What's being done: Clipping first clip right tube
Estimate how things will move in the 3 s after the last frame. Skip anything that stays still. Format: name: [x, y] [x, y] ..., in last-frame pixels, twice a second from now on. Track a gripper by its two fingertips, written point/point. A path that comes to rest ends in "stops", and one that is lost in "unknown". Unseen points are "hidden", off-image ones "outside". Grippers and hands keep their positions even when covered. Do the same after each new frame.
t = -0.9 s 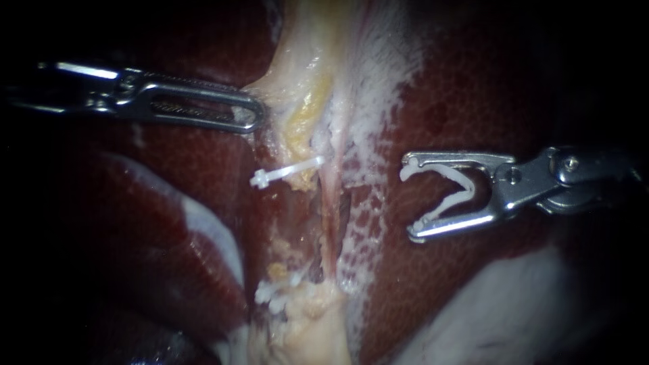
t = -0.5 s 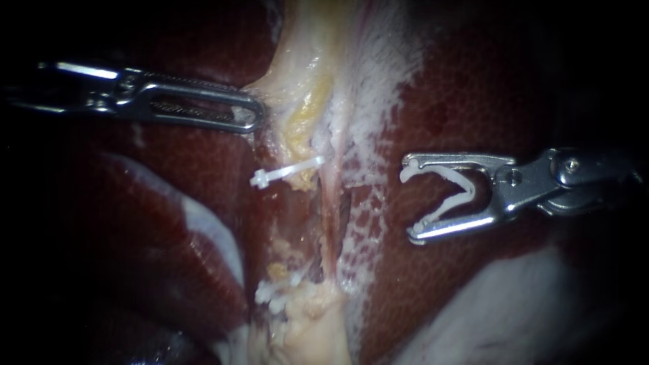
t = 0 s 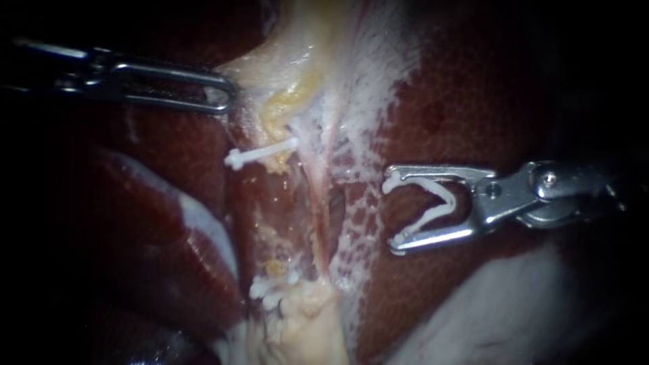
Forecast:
white surgical clip: [423, 204] [387, 237] [354, 245] [333, 259] [320, 277] [319, 280] [312, 269]
yellowish gallbladder neck tissue: [290, 73] [274, 67] [272, 74] [270, 78] stops
left gripper: [236, 98]/[234, 92] [206, 86]/[204, 80] [205, 99]/[202, 93] [205, 105]/[202, 99] stops
right gripper: [387, 172]/[391, 248] [353, 211]/[358, 283] [322, 219]/[325, 286] [299, 236]/[303, 299] [280, 260]/[289, 320] [280, 266]/[286, 321] [276, 268]/[277, 284]

